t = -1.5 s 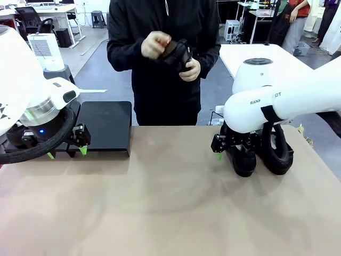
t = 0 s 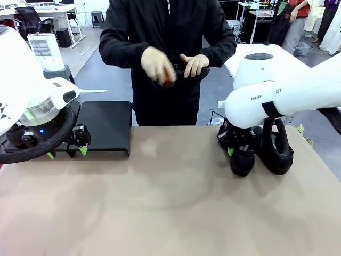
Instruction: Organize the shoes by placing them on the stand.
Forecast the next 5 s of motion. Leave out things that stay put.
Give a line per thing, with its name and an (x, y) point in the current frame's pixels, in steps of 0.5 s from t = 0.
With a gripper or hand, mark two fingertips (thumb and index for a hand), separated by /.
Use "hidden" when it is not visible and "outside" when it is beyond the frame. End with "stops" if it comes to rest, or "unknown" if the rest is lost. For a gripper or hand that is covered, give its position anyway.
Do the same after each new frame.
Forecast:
black leather shoe: (237, 150) (221, 171) (206, 192) (202, 197) stops
black leather shoe: (181, 75) (181, 78) (180, 82) (181, 83) (183, 83) (184, 82) (186, 77) (190, 70) (191, 69) (194, 67) (199, 67)
brown wooden shoe brush: (167, 77) (172, 72) (176, 68) (177, 72) (176, 79) (175, 81) (174, 68) (180, 61) (181, 62) (182, 59) (185, 56)
hand on the left: (172, 70)/(174, 80) (175, 67)/(179, 74) (179, 63)/(184, 68) (180, 67)/(184, 72) (180, 73)/(184, 79) (180, 75)/(183, 81) (179, 62)/(181, 69) (184, 55)/(183, 60) (186, 55)/(187, 59) (187, 53)/(188, 57) (189, 50)/(191, 52)
hand on the right: (181, 55)/(185, 77) (184, 60)/(190, 80) (186, 65)/(194, 83) (188, 67)/(195, 84) (188, 68)/(195, 84) (189, 69)/(196, 85) (190, 66)/(195, 85) (197, 58)/(194, 83) (191, 55)/(194, 83) (195, 53)/(193, 81) (203, 52)/(193, 77)
robot's left gripper: (84, 152)/(56, 155) (84, 152)/(56, 155) (84, 152)/(56, 155) (84, 152)/(56, 155) (84, 152)/(56, 155) (84, 152)/(56, 155) (84, 152)/(56, 155) (84, 152)/(56, 155) (138, 174)/(109, 182) (138, 170)/(110, 178) (192, 184)/(164, 187)
robot's right gripper: (232, 154)/(231, 154) (208, 168)/(207, 168) (196, 202)/(194, 202) (197, 200)/(188, 200) (206, 195)/(182, 194) (211, 197)/(180, 195) (210, 196)/(179, 195) (255, 176)/(222, 181) (319, 173)/(285, 171) (332, 172)/(296, 172) outside/(333, 168)

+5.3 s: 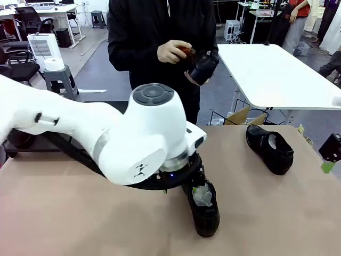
black leather shoe: (200, 197) (200, 197) (200, 197) (200, 197) (199, 196) (181, 183) (127, 148) (118, 148) (89, 133) (56, 118) (55, 118)
black leather shoe: (202, 66) (204, 60) (212, 65) (210, 65) (208, 65) (208, 65) (212, 63) (210, 61) (209, 56) (208, 57) (210, 65)
brown wooden shoe brush: (185, 52) (186, 55) (178, 54) (184, 55) (190, 55) (194, 52) (187, 58) (190, 49) (187, 52) (191, 53) (189, 59)
hand on the left: (188, 46)/(191, 47) (190, 48)/(193, 54) (181, 48)/(183, 53) (189, 48)/(192, 50) (196, 47)/(200, 48) (199, 44)/(203, 44) (192, 50)/(196, 52) (193, 42)/(197, 44) (189, 45)/(192, 49) (195, 45)/(198, 49) (195, 52)/(199, 50)
hand on the right: (208, 53)/(185, 73) (202, 52)/(188, 70) (209, 53)/(198, 68) (207, 53)/(205, 72) (206, 53)/(212, 76) (206, 54)/(214, 78) (208, 55)/(218, 77) (206, 53)/(198, 67) (206, 50)/(195, 63) (205, 50)/(204, 67) (207, 53)/(216, 77)
robot's left gripper: (196, 190)/(169, 190) (205, 197)/(177, 198) (201, 203)/(175, 206) (196, 204)/(184, 205) (190, 205)/(189, 205) (174, 186)/(173, 186) (112, 153)/(110, 154) (101, 150)/(100, 150) (75, 135)/(74, 135) (38, 124)/(37, 124) (40, 125)/(39, 125)

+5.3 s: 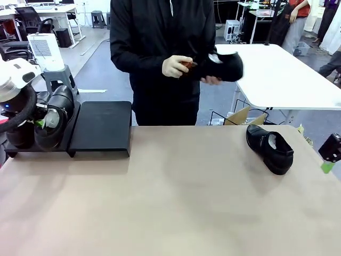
black leather shoe: (215, 67) (210, 66) (199, 70) (202, 72) (249, 107) (296, 142) (298, 146) stops
brown wooden shoe brush: (186, 67) (172, 69) (147, 78) (147, 79) (160, 82) (173, 85) (172, 86) (163, 85) (142, 84) (139, 84) (143, 89)
hand on the left: (189, 60)/(192, 60) (174, 62)/(177, 71) (149, 71)/(151, 82) (148, 71)/(151, 83) (161, 75)/(163, 86) (174, 78)/(175, 90) (173, 79)/(173, 91) (164, 78)/(164, 91) (143, 76)/(143, 89) (140, 77)/(140, 89) (142, 84)/(141, 97)
hand on the right: (210, 56)/(217, 81) (209, 58)/(206, 75) (194, 55)/(194, 81) (199, 55)/(196, 79) (242, 91)/(253, 109) (285, 127)/(310, 139) (283, 132)/(306, 135) (253, 129)/(270, 129) (193, 116)/(196, 121) (189, 113)/(190, 118) (196, 119)/(198, 124)
robot's left gripper: (41, 124)/(40, 124) (44, 119)/(43, 119) (44, 122)/(43, 122) (46, 122)/(40, 122) (48, 116)/(29, 116) (46, 112)/(24, 113) (46, 115)/(23, 117) (56, 115)/(33, 117) (93, 142)/(68, 144) (69, 134)/(44, 139) (74, 136)/(49, 141)
robot's right gripper: outside/(326, 170) outside/(326, 170) outside/(326, 170) outside/(326, 170) outside/(326, 170) outside/(325, 170) outside/(325, 170) outside/(325, 170) outside/(324, 168) (331, 140)/(302, 147) outside/(311, 153)

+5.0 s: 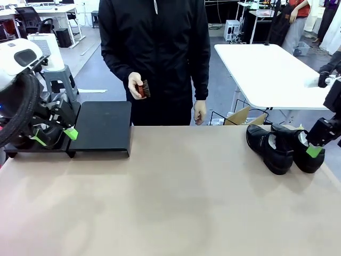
robot's right gripper: outside/(311, 153) (319, 148)/(292, 153) (307, 147)/(280, 151) (302, 144)/(276, 147) (302, 136)/(277, 137) (299, 137)/(274, 137) (297, 139)/(277, 139) (292, 145)/(275, 145) (288, 148)/(273, 148) (282, 148)/(280, 148) (282, 146)/(281, 146)

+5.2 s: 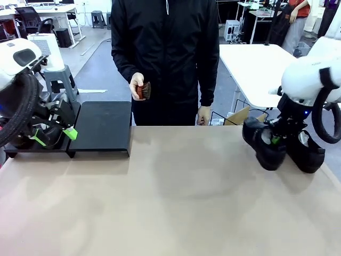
black leather shoe: (264, 143) (254, 147) (246, 150) (228, 164) (210, 177) (192, 191) stops
robot's left gripper: (74, 136)/(48, 141) (74, 136)/(48, 141) (74, 136)/(48, 141) (74, 136)/(48, 141) (74, 136)/(48, 141) (74, 136)/(48, 141) (74, 136)/(48, 141) (74, 136)/(48, 141) (87, 139)/(62, 144) (188, 166)/(160, 172) (201, 167)/(173, 173)
robot's right gripper: (276, 143)/(275, 143) (267, 147)/(266, 147) (259, 150)/(258, 150) (212, 181)/(210, 181) (205, 192)/(201, 191) (214, 185)/(196, 182) (224, 185)/(195, 181) (223, 186)/(194, 181) (259, 183)/(229, 184) (324, 159)/(291, 155) (322, 159)/(289, 157)

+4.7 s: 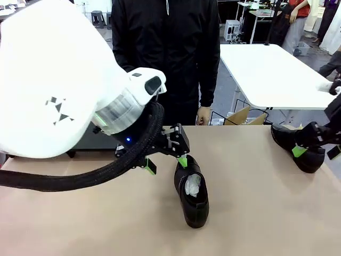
black leather shoe: (192, 191) (192, 191) (192, 191) (192, 191) (192, 191) (192, 191) (193, 188) (196, 182) (132, 139) (107, 132) (88, 126)
robot's left gripper: (186, 163)/(158, 170) (219, 176)/(191, 180) (221, 190)/(195, 190) (231, 192)/(206, 191) (223, 193)/(200, 193) (215, 191)/(205, 192) (207, 194)/(206, 194) (209, 182)/(208, 182) (149, 143)/(147, 142) (138, 144)/(137, 144) (86, 125)/(85, 125)
robot's right gripper: (328, 158)/(295, 153) (322, 159)/(289, 157) stops

